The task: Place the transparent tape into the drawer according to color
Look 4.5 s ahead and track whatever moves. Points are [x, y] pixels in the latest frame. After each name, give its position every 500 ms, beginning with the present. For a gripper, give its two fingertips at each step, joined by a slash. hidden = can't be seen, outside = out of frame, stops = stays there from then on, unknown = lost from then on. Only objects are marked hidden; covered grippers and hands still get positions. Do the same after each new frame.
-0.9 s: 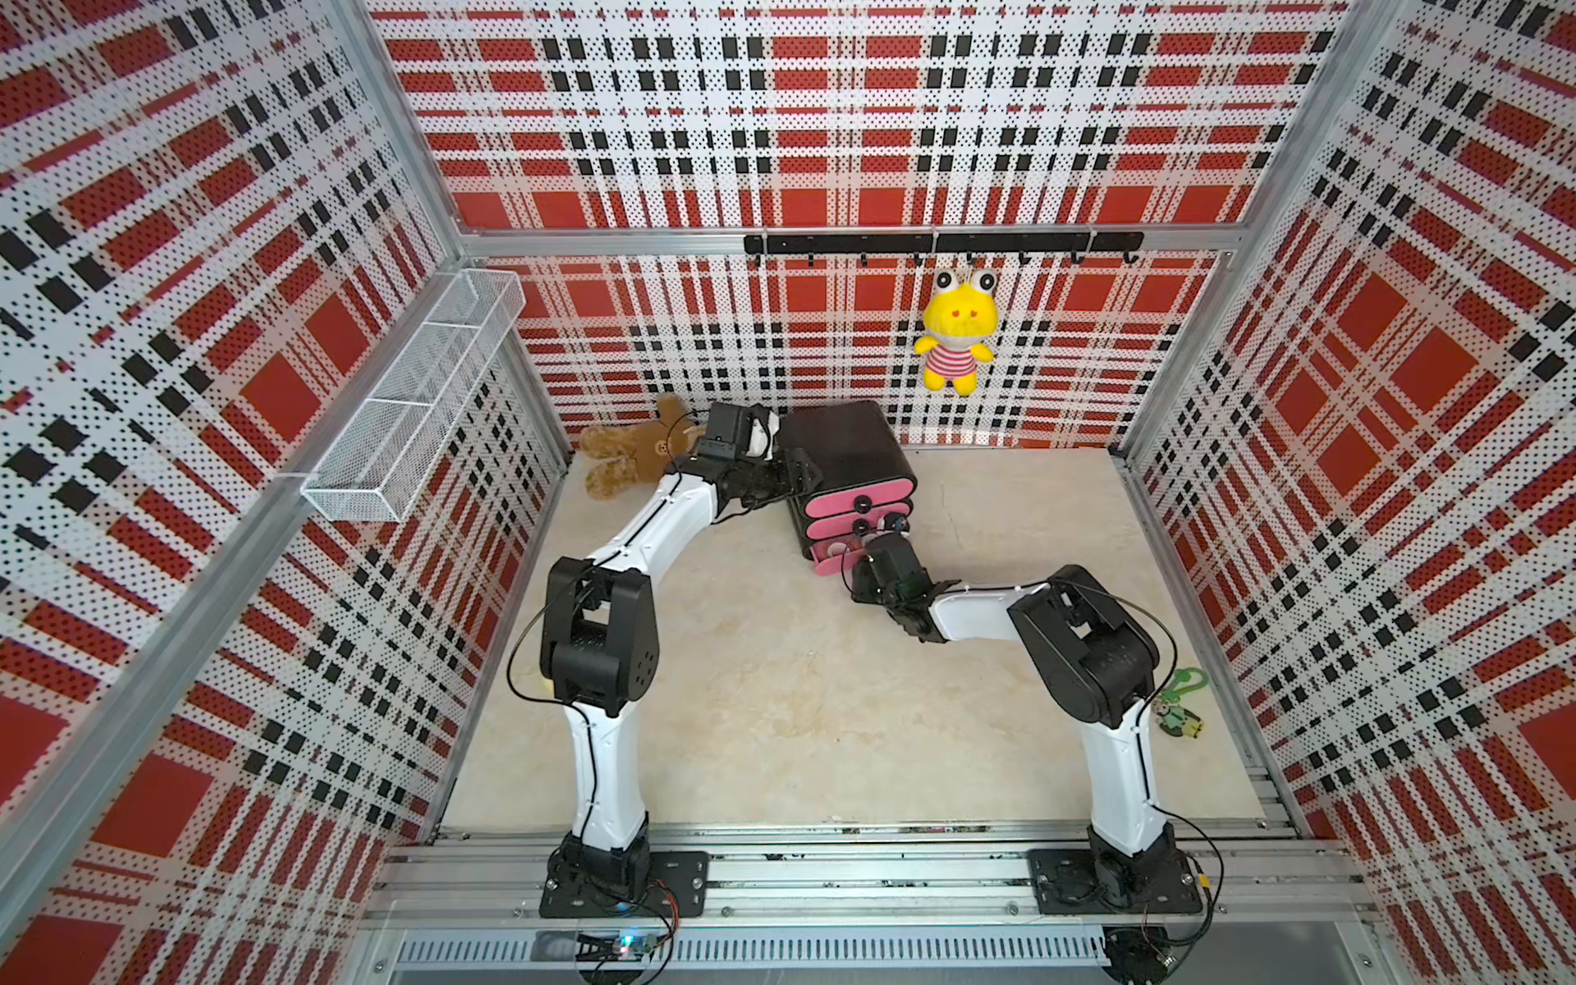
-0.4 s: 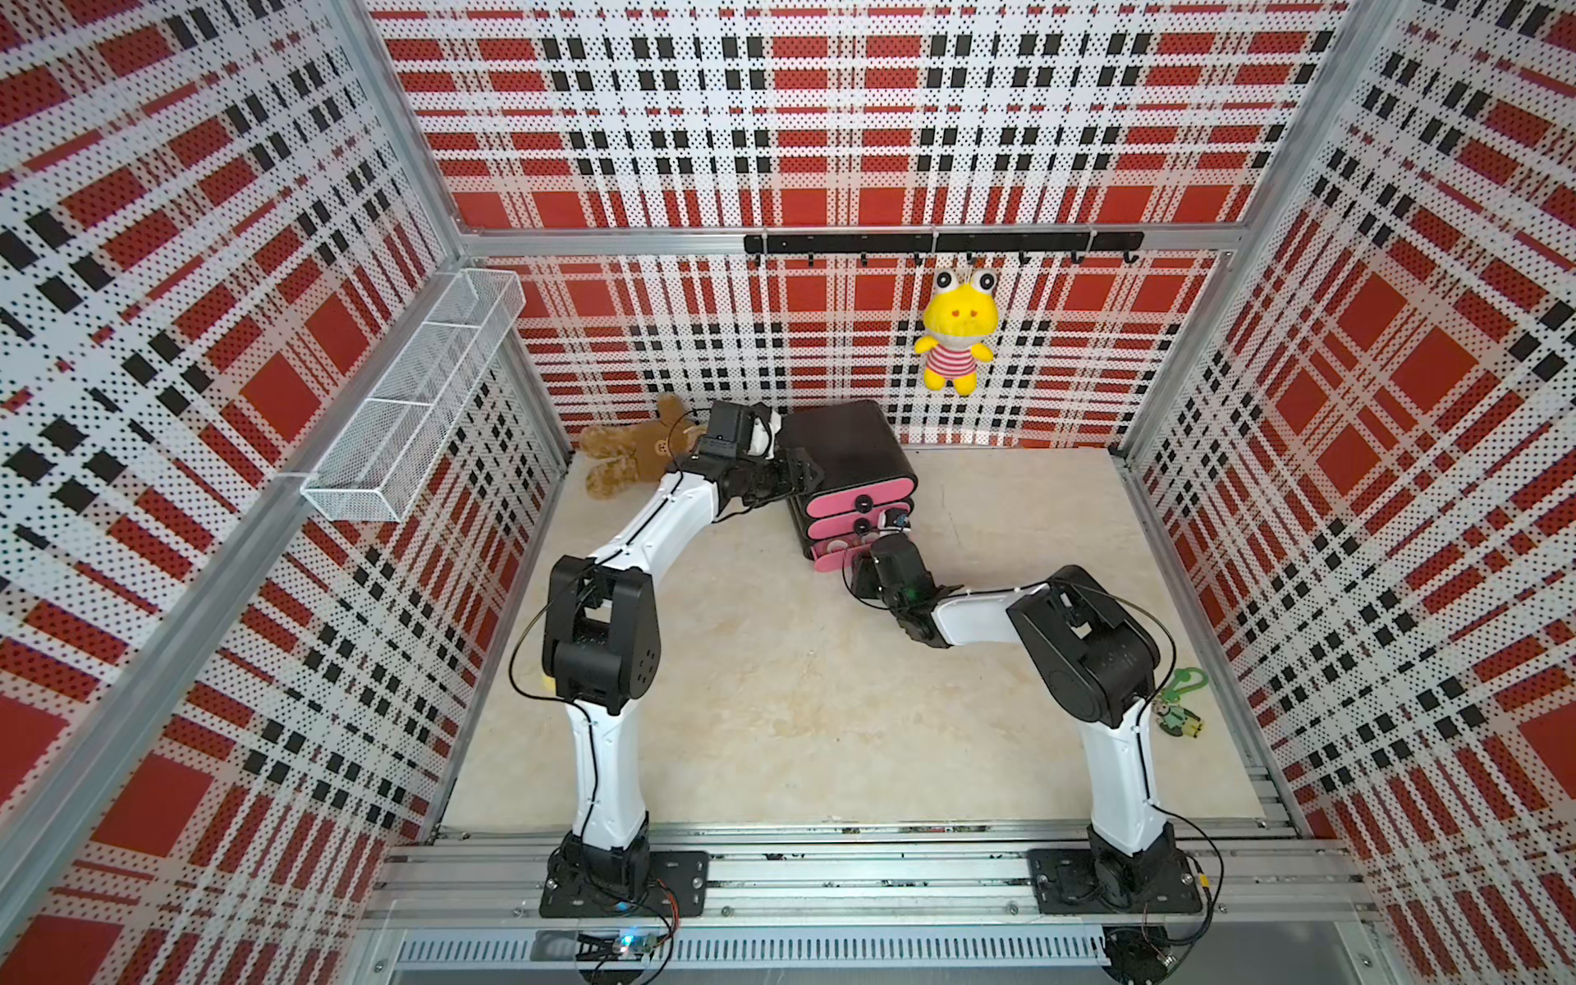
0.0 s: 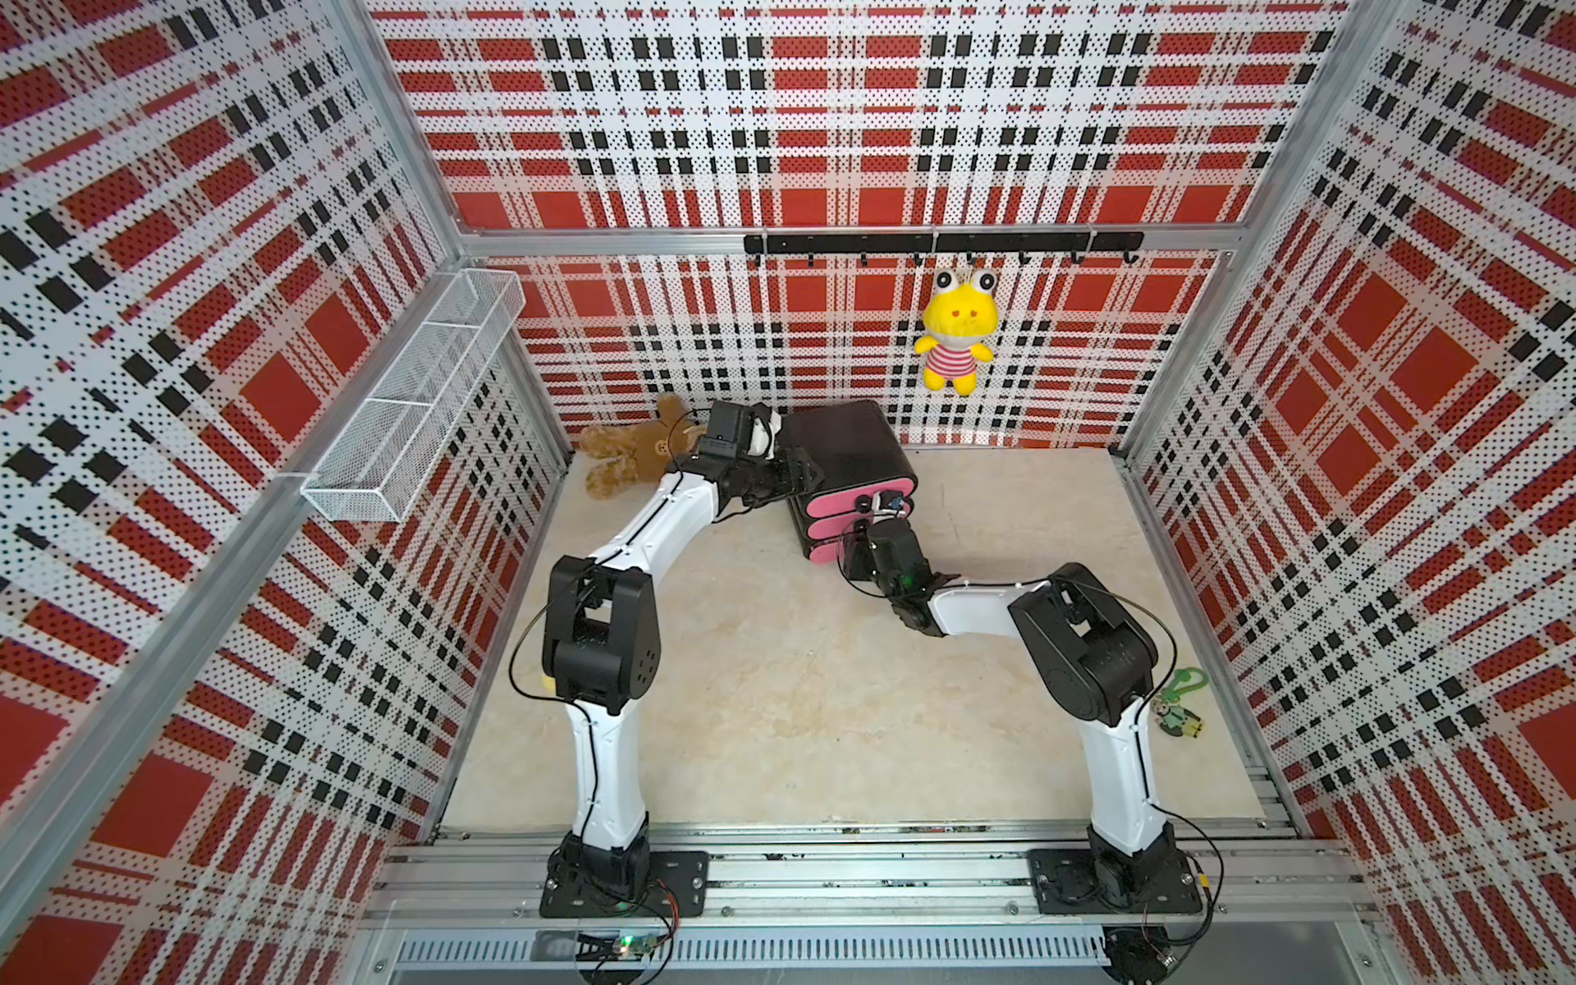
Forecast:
robot's left gripper: [789, 486]/[821, 475] [789, 486]/[821, 475] [789, 486]/[822, 475] [785, 487]/[824, 474] [771, 452]/[823, 441] [696, 494]/[760, 486] [641, 551]/[704, 541] [606, 577]/[670, 564] stops
robot's right gripper: [845, 538]/[870, 540] [837, 532]/[868, 534] [847, 548]/[892, 550] [887, 529]/[938, 537] [934, 518]/[990, 522] [983, 524]/[1044, 529] [1034, 562]/[1098, 570] stops

